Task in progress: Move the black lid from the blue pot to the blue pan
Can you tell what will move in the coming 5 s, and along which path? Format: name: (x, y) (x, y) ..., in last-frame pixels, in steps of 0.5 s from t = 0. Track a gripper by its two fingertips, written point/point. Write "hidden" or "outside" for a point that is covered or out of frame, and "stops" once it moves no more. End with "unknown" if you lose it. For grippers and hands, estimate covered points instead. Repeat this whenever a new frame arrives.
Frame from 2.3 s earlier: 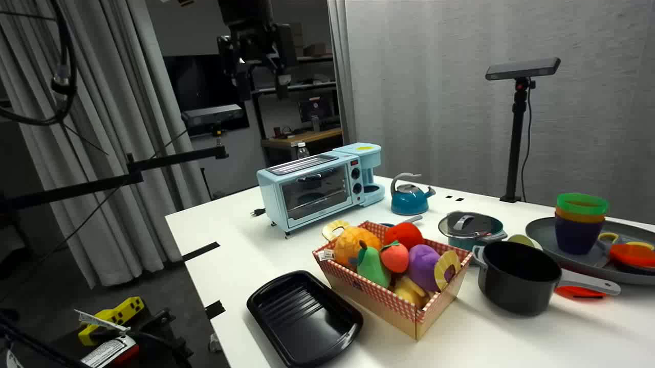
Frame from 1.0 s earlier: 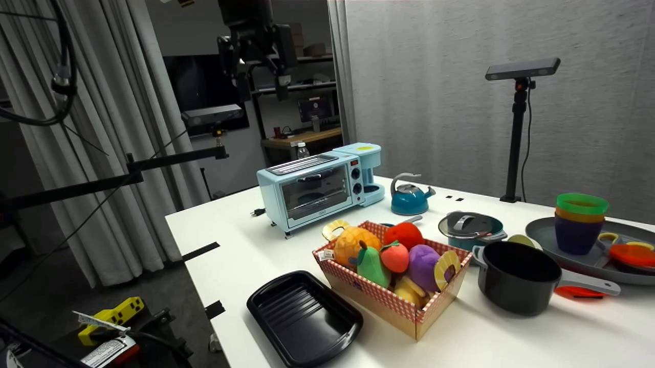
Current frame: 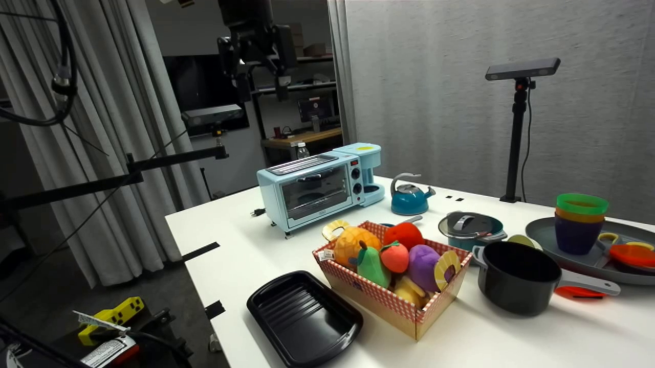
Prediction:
gripper: (283, 100)/(248, 101) (305, 102)/(270, 108) (368, 97)/(330, 113) (396, 97)/(362, 112) (408, 98)/(375, 112) (407, 102)/(375, 114) (414, 105)/(382, 115) (430, 113)/(395, 121) (430, 124)/(395, 130) (430, 143)/(395, 148) (434, 144)/(399, 148)

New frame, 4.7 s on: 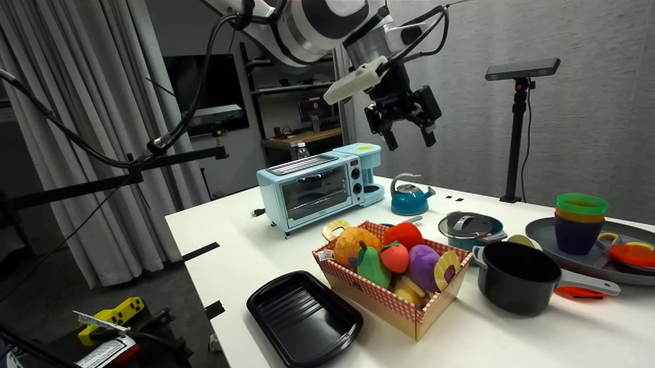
gripper: (431, 144)/(396, 148) (434, 144)/(399, 148) (433, 144)/(399, 149) (433, 145)/(398, 149) (426, 150)/(392, 152) (427, 152)/(393, 154) (424, 192)/(391, 190) (433, 199)/(401, 196) (445, 208)/(414, 204) (451, 215)/(420, 210) (453, 219)/(422, 214)

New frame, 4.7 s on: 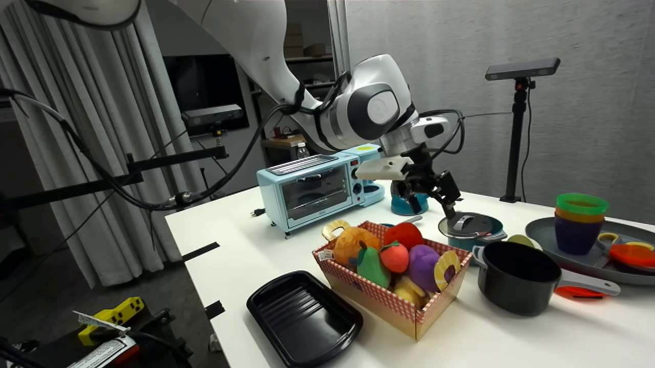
black glass pot lid: (466, 226) (466, 226) (466, 226) (467, 226) (468, 223) (468, 221) (465, 219) (443, 217) (409, 215) (384, 218) (388, 229)
gripper: (450, 216)/(419, 212) (462, 217)/(430, 212) (476, 217)/(443, 213) (479, 218)/(447, 214) (473, 216)/(457, 214) (469, 215)/(465, 214) (468, 213)/(463, 213) (447, 202)/(442, 201) (394, 183)/(390, 183) (386, 214)/(382, 214) (397, 232)/(392, 232)

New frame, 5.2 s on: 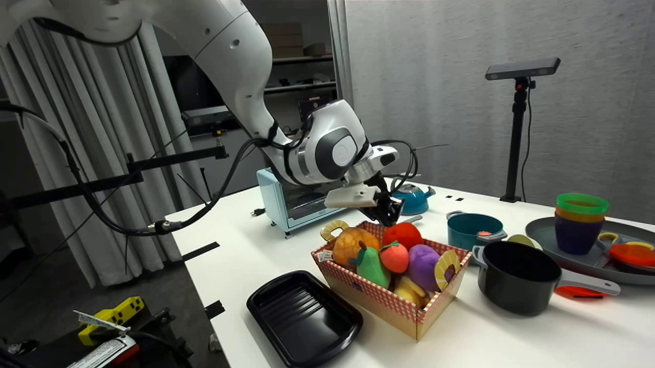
black glass pot lid: (388, 230) (376, 225) stops
gripper: (394, 230)/(390, 229) (378, 219)/(374, 220) (374, 222)/(370, 222) (374, 222)/(370, 222) (375, 222)/(372, 222) (376, 222)/(372, 222) (380, 222)/(368, 222) (384, 220)/(360, 221) (385, 219)/(362, 220) (433, 188)/(404, 191) (435, 161)/(404, 165)

